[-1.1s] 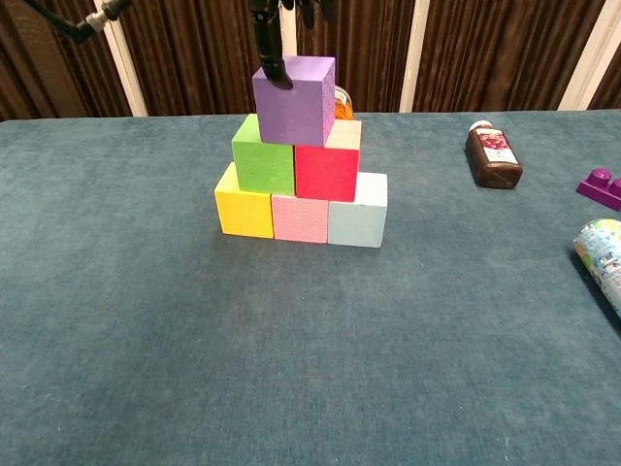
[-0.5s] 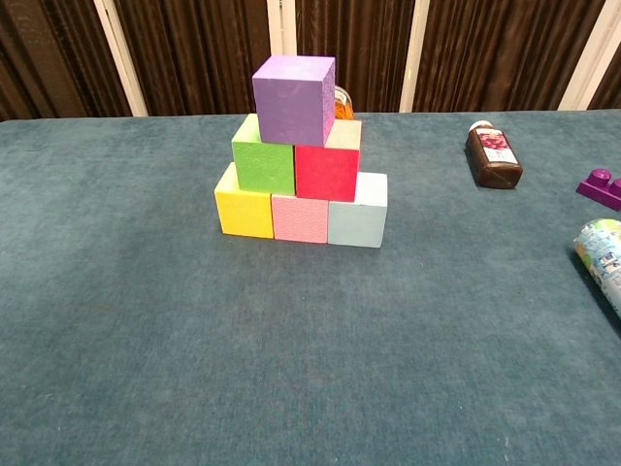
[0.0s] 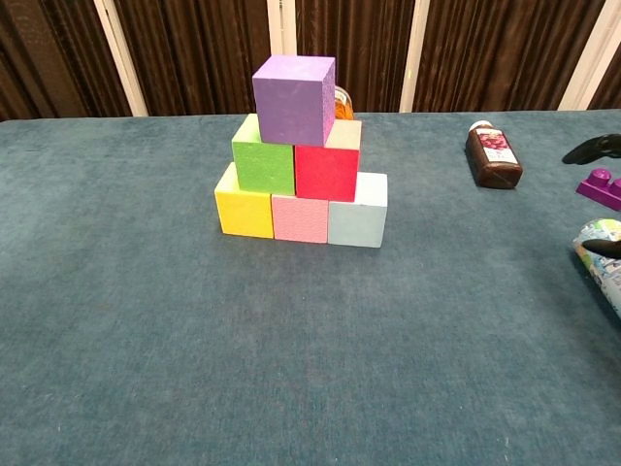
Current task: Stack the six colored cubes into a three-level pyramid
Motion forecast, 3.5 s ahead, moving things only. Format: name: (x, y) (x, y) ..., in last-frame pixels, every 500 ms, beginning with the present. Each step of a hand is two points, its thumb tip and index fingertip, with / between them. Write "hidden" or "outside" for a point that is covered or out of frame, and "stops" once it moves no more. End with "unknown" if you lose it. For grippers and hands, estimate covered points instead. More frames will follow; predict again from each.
right robot hand: (583, 244)/(564, 161) (520, 242)/(500, 165) (472, 240)/(453, 168) (426, 240)/(409, 172) (394, 245)/(380, 178) (406, 243)/(394, 176) (504, 238)/(492, 159) (604, 230)/(592, 133)

